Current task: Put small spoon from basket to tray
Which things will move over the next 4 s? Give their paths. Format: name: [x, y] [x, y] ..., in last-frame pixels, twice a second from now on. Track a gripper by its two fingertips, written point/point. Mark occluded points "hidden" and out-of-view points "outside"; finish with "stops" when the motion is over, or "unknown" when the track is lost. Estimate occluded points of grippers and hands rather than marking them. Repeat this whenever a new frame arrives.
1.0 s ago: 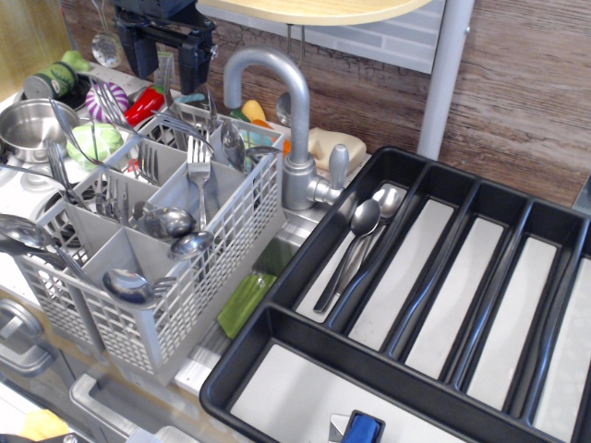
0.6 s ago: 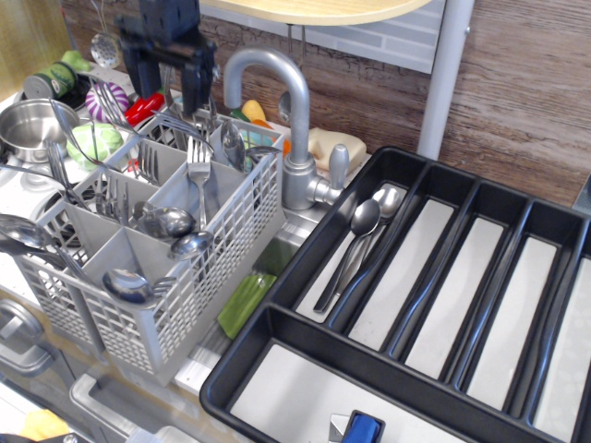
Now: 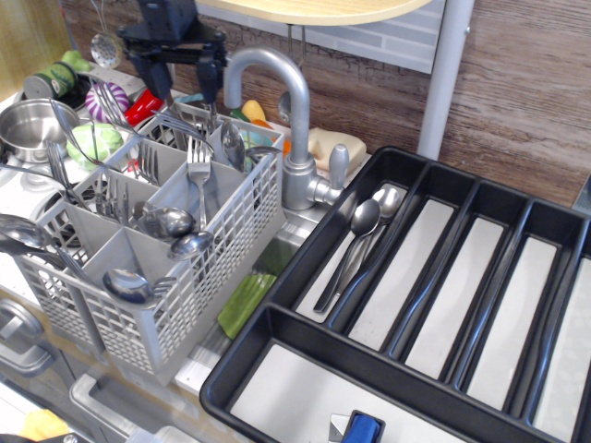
small metal spoon: [204, 143] [204, 143] [204, 143] [198, 132] [175, 74] [232, 38] [314, 42] [332, 117] [327, 174]
black robot gripper: [163, 98]/[210, 102] [170, 99]/[216, 102] [185, 120]/[218, 123] [201, 110]/[210, 112] [189, 40]/[200, 42] outside outside [352, 71]/[366, 69] [338, 127]/[352, 124]

